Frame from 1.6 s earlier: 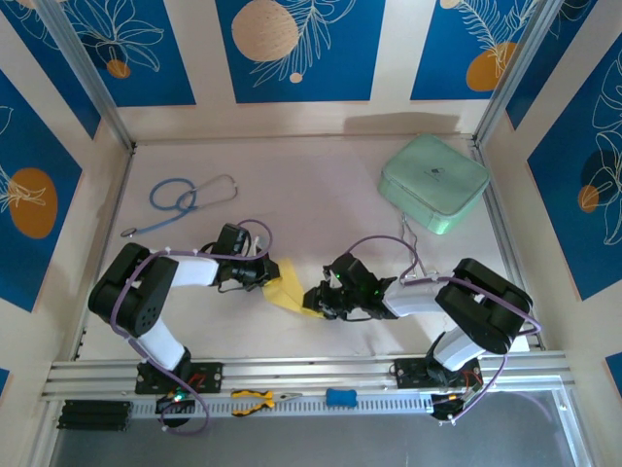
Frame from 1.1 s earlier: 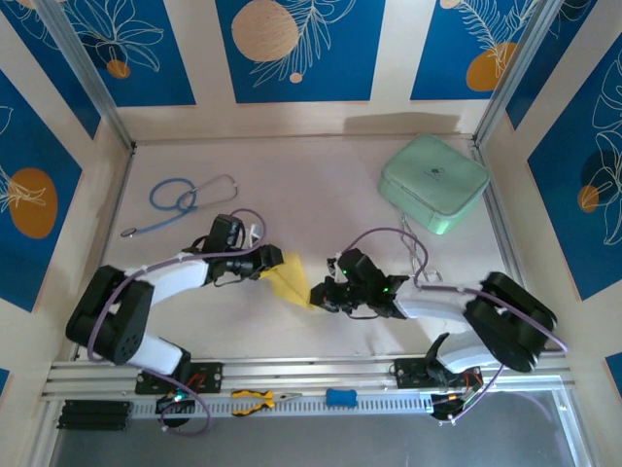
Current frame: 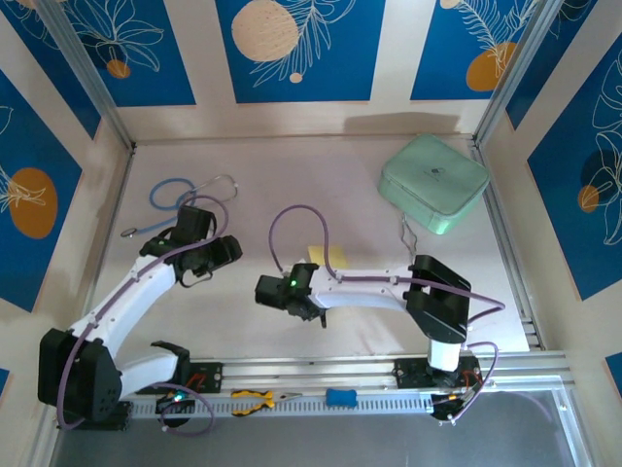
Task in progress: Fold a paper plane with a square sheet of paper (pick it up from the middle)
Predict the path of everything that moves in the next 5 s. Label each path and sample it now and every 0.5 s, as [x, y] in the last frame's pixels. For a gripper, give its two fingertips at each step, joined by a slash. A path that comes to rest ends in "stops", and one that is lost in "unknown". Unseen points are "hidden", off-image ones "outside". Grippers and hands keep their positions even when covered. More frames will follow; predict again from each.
yellow folded paper: [328, 272] [325, 275] [322, 278] stops
robot's left gripper: [214, 262]/[235, 252] [240, 262]/[252, 256] [264, 263]/[269, 259] [276, 265]/[279, 263] [302, 267]/[304, 266] [306, 277]/[307, 277] [306, 277]/[306, 277] [306, 277]/[306, 277] [306, 277]/[306, 277] [303, 277]/[306, 275] [301, 268]/[311, 269]
robot's right gripper: [320, 297]/[328, 292] [326, 284]/[331, 284] [319, 293]/[321, 293] [301, 296]/[305, 299] [325, 272]/[329, 276] [332, 279]/[339, 284] [330, 282]/[339, 289] [325, 271]/[332, 276] [324, 266]/[329, 271] [326, 267]/[326, 268] [334, 265]/[334, 266]

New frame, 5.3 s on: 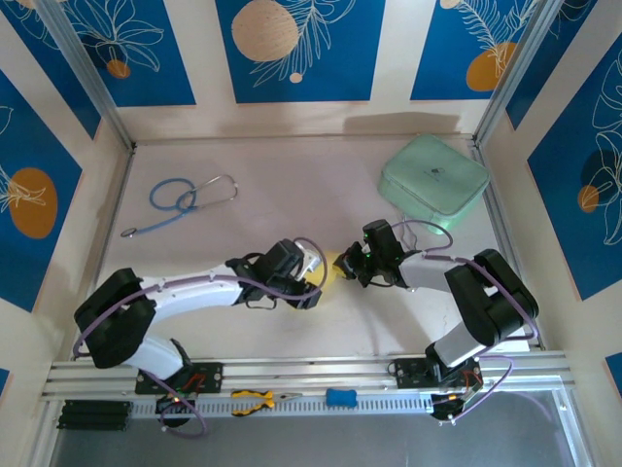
robot's left gripper: [303, 287]/[316, 296] [306, 294]/[317, 305] [305, 292]/[312, 299] [305, 296]/[310, 301] [307, 298]/[308, 298] [312, 298]/[313, 299] [320, 302]/[321, 302] [317, 300]/[318, 300] [316, 296]/[316, 296] [314, 295]/[315, 295] [310, 295]/[311, 295]
robot's right gripper: [336, 266]/[336, 266] [336, 267]/[337, 267] [337, 267]/[337, 267] [336, 266]/[337, 267] [337, 265]/[339, 268] [353, 256]/[362, 265] [353, 273]/[362, 281] [340, 278]/[346, 282] [329, 285]/[333, 286] [325, 274]/[328, 275] [324, 274]/[326, 276]

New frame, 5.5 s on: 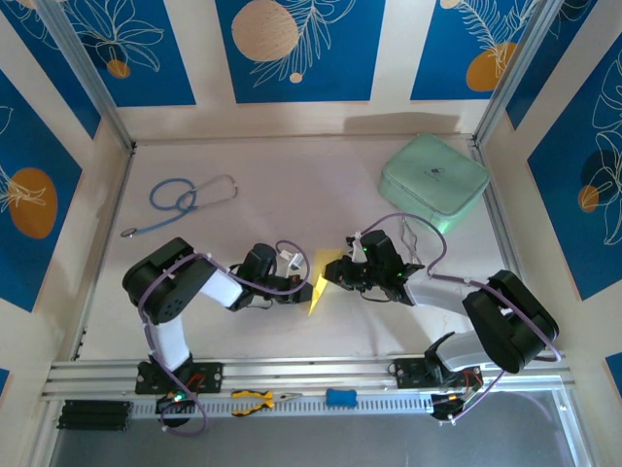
robot's left gripper: [317, 295]/[317, 295] [315, 293]/[315, 293] [314, 292]/[314, 292] [311, 292]/[311, 292] [310, 292]/[310, 292] [310, 292]/[310, 292] [307, 296]/[307, 296] [306, 298]/[307, 298] [305, 296]/[310, 299] [302, 291]/[310, 299] [298, 291]/[307, 300]
robot's right gripper: [323, 274]/[326, 275] [324, 275]/[326, 277] [318, 270]/[321, 272] [316, 269]/[318, 270] [313, 268]/[315, 269] [316, 264]/[319, 266] [330, 258]/[341, 268] [326, 266]/[334, 274] [327, 269]/[327, 269] stops

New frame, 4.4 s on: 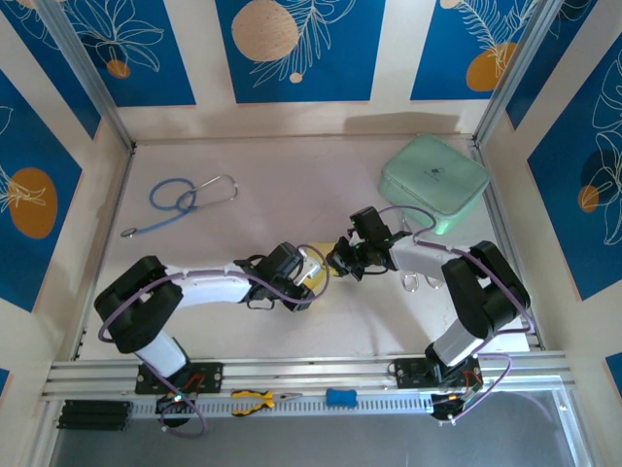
robot's left gripper: [303, 294]/[310, 300] [300, 290]/[309, 299] [297, 292]/[302, 297] [298, 293]/[300, 294] [297, 291]/[301, 295] [298, 291]/[299, 292] [302, 294]/[303, 295] [316, 298]/[317, 298] [317, 301]/[318, 301] [316, 299]/[317, 299] [316, 296]/[317, 296]
robot's right gripper: [325, 267]/[326, 267] [324, 265]/[325, 266] [325, 265]/[325, 265] [325, 265]/[325, 265] [325, 265]/[325, 265] [325, 265]/[325, 266] [330, 263]/[337, 270] [342, 262]/[350, 267] [332, 264]/[336, 266] [327, 271]/[329, 272] [322, 278]/[324, 279]

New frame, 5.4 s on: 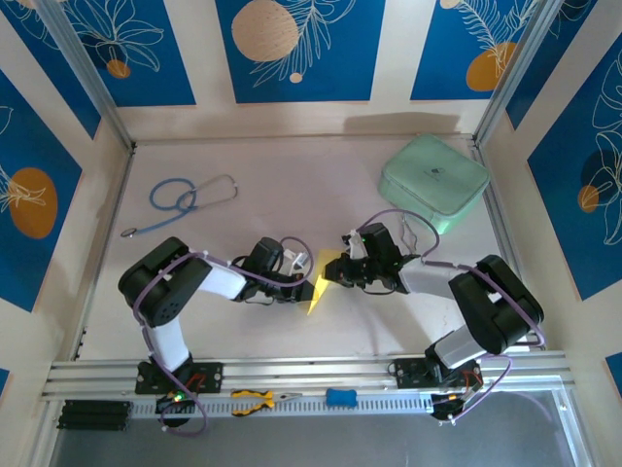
robot's left gripper: [317, 297]/[317, 297] [316, 296]/[317, 296] [315, 295]/[315, 295] [315, 295]/[315, 295] [315, 295]/[315, 295] [312, 296]/[313, 296] [309, 300]/[310, 299] [309, 304]/[309, 304] [307, 307]/[308, 307] [306, 310]/[308, 310] [301, 315]/[304, 315]

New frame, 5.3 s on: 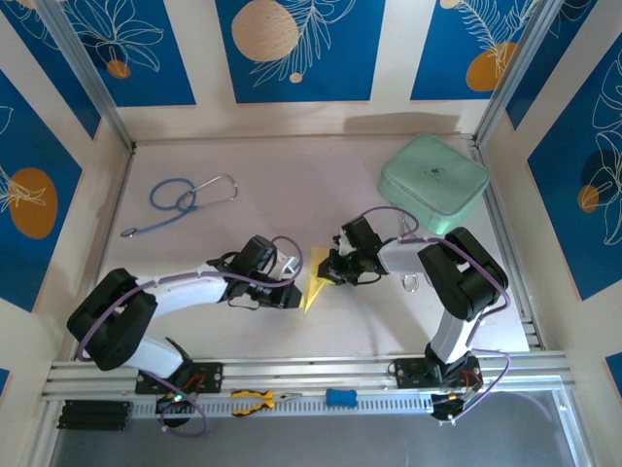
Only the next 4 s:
robot's left gripper: [302, 305]/[302, 305] [322, 291]/[322, 291] [312, 303]/[313, 303] [301, 316]/[301, 316] [319, 290]/[319, 291] [316, 293]/[317, 293] [317, 298]/[318, 298] stops
robot's right gripper: [320, 277]/[321, 278] [320, 277]/[321, 278] [320, 277]/[321, 278] [319, 277]/[321, 278] [319, 276]/[321, 277] [319, 276]/[321, 277] [336, 263]/[338, 264] [321, 277]/[322, 278] [325, 272]/[327, 272]

